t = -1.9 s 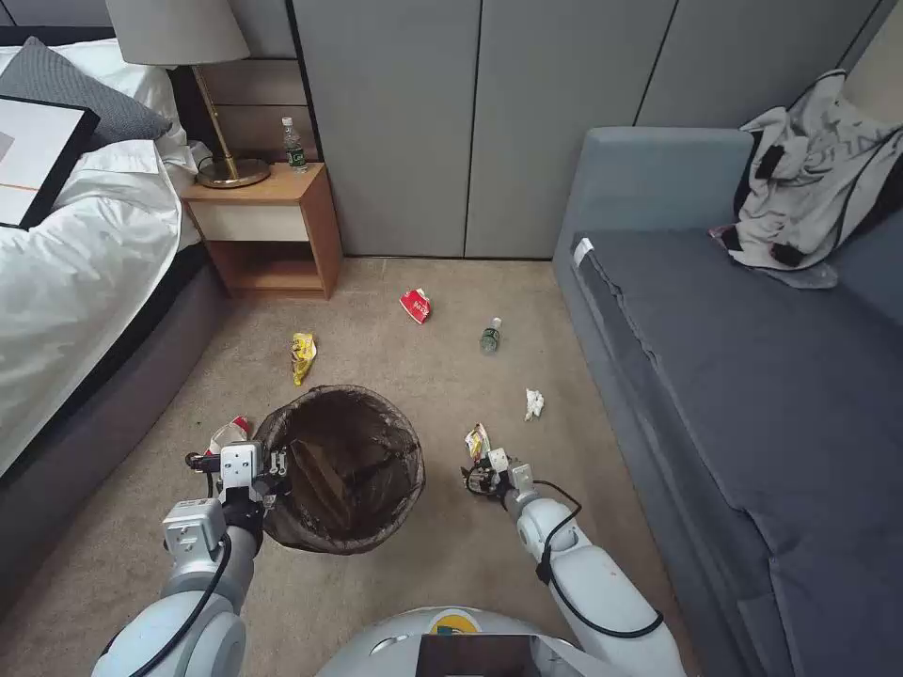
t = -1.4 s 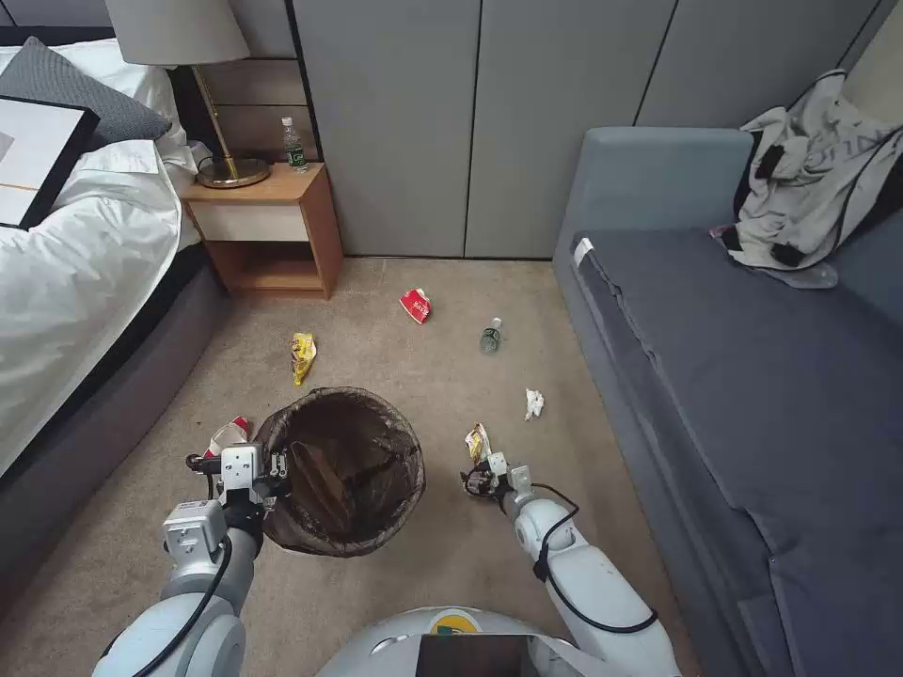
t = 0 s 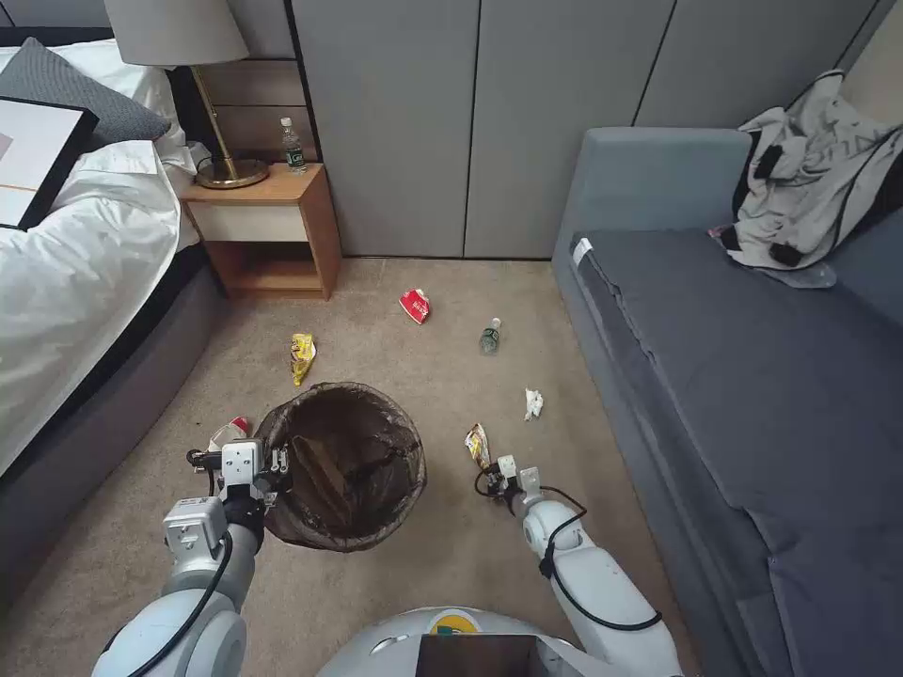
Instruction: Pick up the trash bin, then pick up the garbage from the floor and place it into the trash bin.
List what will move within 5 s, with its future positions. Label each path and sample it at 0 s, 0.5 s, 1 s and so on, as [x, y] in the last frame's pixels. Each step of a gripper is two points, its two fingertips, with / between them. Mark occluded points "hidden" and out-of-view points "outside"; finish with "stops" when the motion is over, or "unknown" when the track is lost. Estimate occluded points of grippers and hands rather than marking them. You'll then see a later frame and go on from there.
trash bin with dark liner: [340, 467] [345, 462] [351, 457] stops
yellow and white snack wrapper: [481, 453] [480, 407] [479, 361] [428, 355] [375, 379] [374, 427] [378, 475] stops
robot's left gripper: [282, 427]/[287, 427] [286, 421]/[291, 420] [294, 415]/[299, 415] stops
robot's right gripper: [489, 474]/[482, 476] [511, 429]/[510, 429] [519, 369]/[519, 369] [445, 375]/[444, 375] [390, 416]/[389, 417] [395, 414]/[367, 440] [410, 408]/[363, 454] [453, 356]/[403, 393] [574, 327]/[517, 337] [665, 353]/[600, 352] [702, 374]/[631, 368]

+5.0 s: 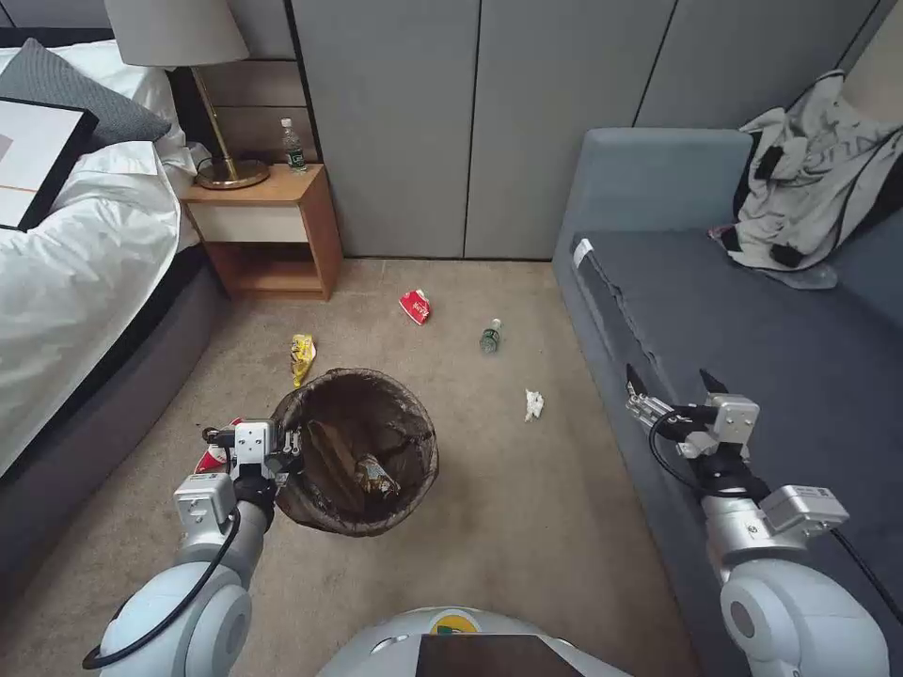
crumpled white tissue: [533, 403] [540, 434] [546, 464] [551, 486] [553, 494] [555, 499] hidden hidden [555, 499] stops
plastic bottle with green label: [491, 337] [494, 358] [496, 378] [499, 393] [500, 399] stops
robot's right gripper: [702, 374]/[631, 368] [702, 376]/[631, 370] [699, 379]/[628, 373] [690, 383]/[620, 377] [607, 418]/[553, 419] [566, 461]/[520, 459] [553, 491]/[510, 483] [567, 499]/[524, 489] [567, 501]/[525, 490] stops

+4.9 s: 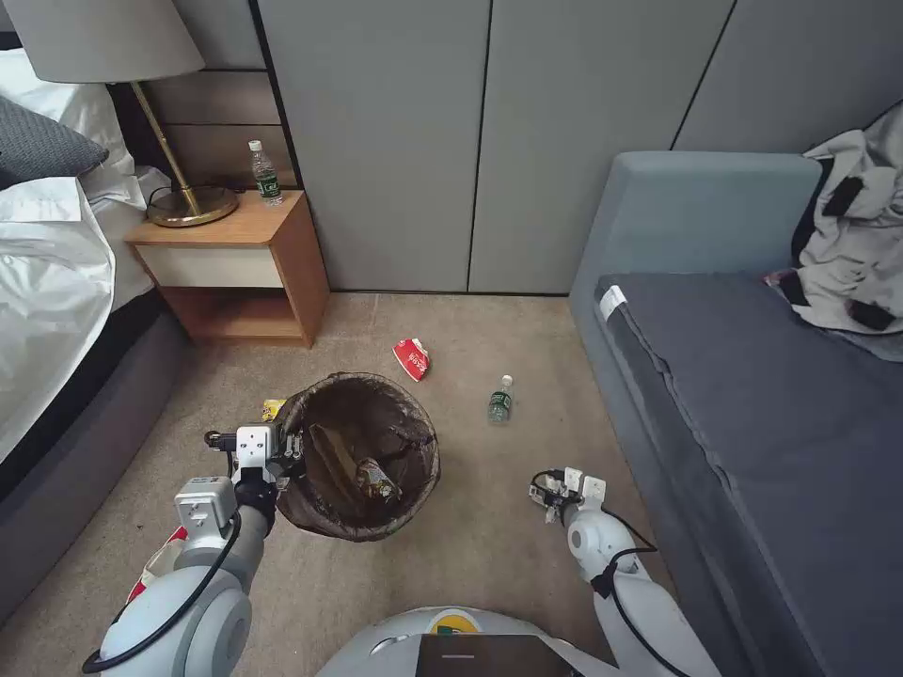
crumpled white tissue: [555, 499] [554, 500] [554, 500] [556, 491] [570, 444] [570, 379] [516, 334] [430, 341] [373, 400] [360, 443] [373, 471]
robot's right gripper: [573, 499]/[532, 486] [567, 501]/[529, 490] [557, 500]/[540, 495] [549, 501]/[549, 501] [570, 448]/[570, 448] [568, 363]/[567, 363] [508, 321]/[508, 321] [418, 335]/[418, 336] [359, 403]/[359, 403] [356, 414]/[333, 436] [370, 396]/[322, 441]

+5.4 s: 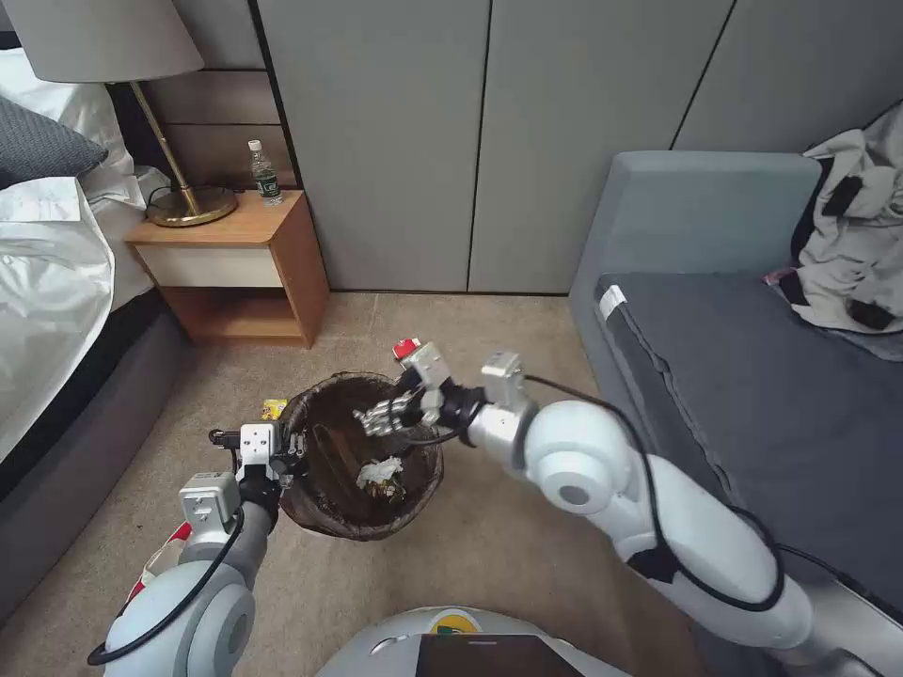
trash bin with dark liner: [360, 456] [360, 455] [360, 455] [360, 454] [360, 460] [360, 462] [360, 460] [357, 460] [354, 465] [352, 477] [354, 480]
yellow and white snack wrapper: [381, 482] [381, 482] [381, 482] [381, 482] [381, 488] [381, 490] [381, 489] [378, 489] [377, 494] [373, 505] [375, 508]
crumpled white tissue: [378, 471] [378, 471] [378, 471] [378, 471] [378, 477] [378, 479] [378, 477] [375, 475] [374, 482] [371, 493] [372, 497]
plastic bottle with green label: hidden hidden hidden [501, 402] [503, 416] [507, 440] [512, 464] [518, 502] [518, 511] stops
robot's left gripper: [302, 413]/[307, 413] [300, 416]/[305, 416] [301, 413]/[306, 413] [302, 412]/[307, 411] [304, 416]/[308, 416] [304, 418]/[308, 418] [303, 416]/[307, 416] [301, 415]/[306, 415] [298, 422]/[303, 422] [294, 434]/[299, 433] [296, 435]/[301, 434]
robot's right gripper: [395, 365]/[346, 405] [523, 318]/[468, 340] [639, 350]/[571, 352] [672, 375]/[602, 373] [670, 379]/[599, 378] [665, 382]/[595, 380] [659, 383]/[590, 381] [650, 383]/[582, 382] [588, 413]/[534, 408] [539, 471]/[494, 466] [547, 503]/[503, 494]

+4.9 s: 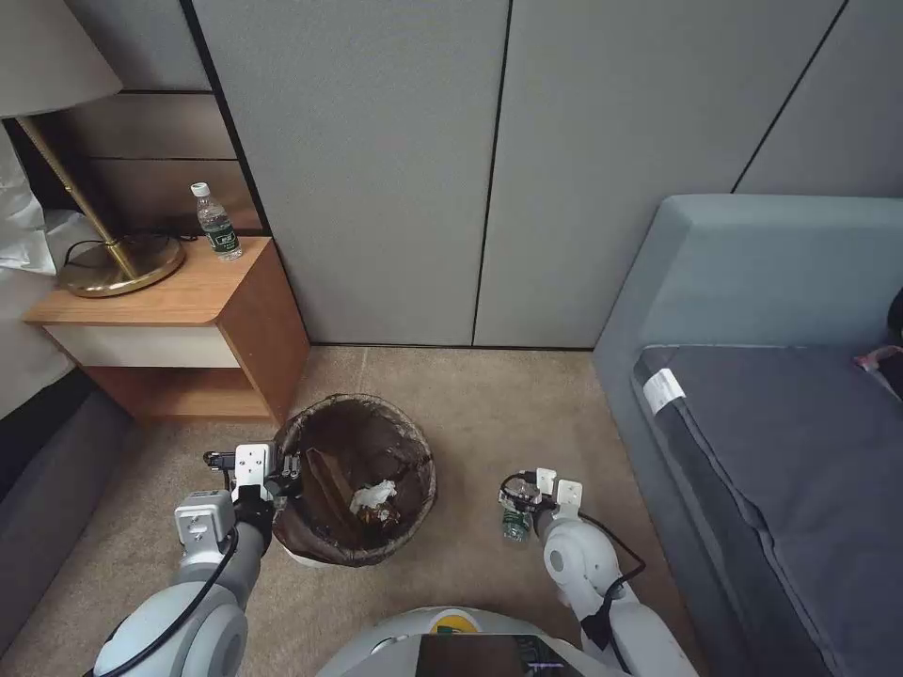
plastic bottle with green label: [518, 511] [518, 511] [519, 510] [523, 476] [530, 420] [494, 400] [429, 405] [390, 433] [378, 452] [366, 472] [358, 484]
robot's right gripper: [546, 498]/[501, 489] [547, 518]/[504, 508] [537, 520]/[502, 512] [530, 509]/[517, 507] [539, 429]/[526, 428] [509, 371]/[495, 374] [431, 407]/[418, 419] [386, 432]/[373, 446] [364, 436]/[348, 454] [379, 425]/[337, 470] [406, 394]/[358, 438]

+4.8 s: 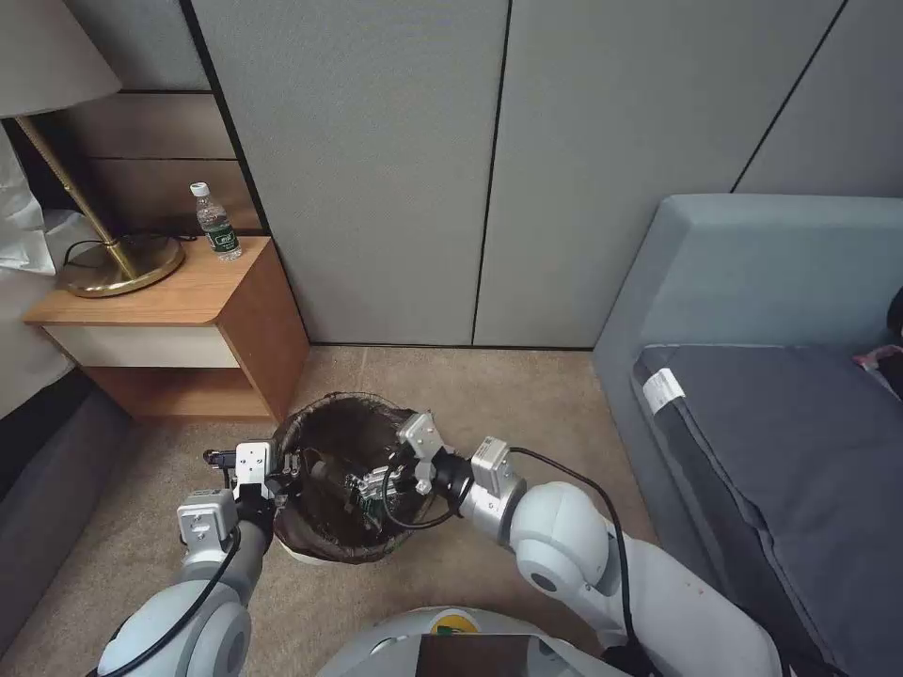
robot's right gripper: [393, 414]/[346, 462] [468, 335]/[417, 365] [592, 323]/[532, 333] [649, 382]/[581, 385] [649, 383]/[582, 385] [649, 386]/[582, 388] [651, 389]/[584, 390] [655, 392]/[588, 392] [654, 392]/[588, 392] [636, 398]/[577, 395] [591, 414]/[545, 411]

